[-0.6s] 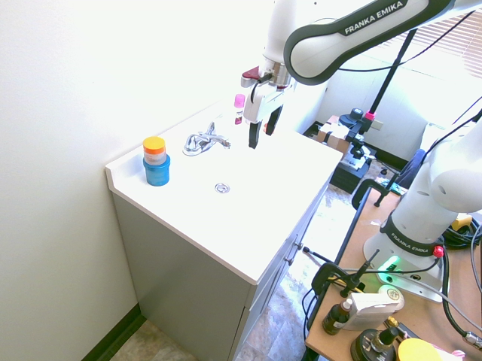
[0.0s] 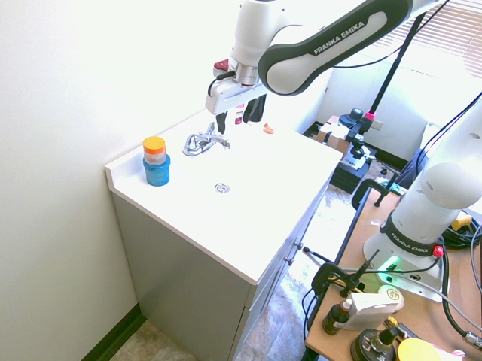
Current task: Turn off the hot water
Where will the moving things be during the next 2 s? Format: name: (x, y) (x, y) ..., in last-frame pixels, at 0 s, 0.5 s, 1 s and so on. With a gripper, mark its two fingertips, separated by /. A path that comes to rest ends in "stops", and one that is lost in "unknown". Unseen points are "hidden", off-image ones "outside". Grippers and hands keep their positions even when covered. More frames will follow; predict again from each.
robot gripper: (222, 134)/(246, 123) (205, 134)/(228, 122) (196, 137)/(219, 125) (192, 140)/(215, 129) (188, 144)/(211, 133)

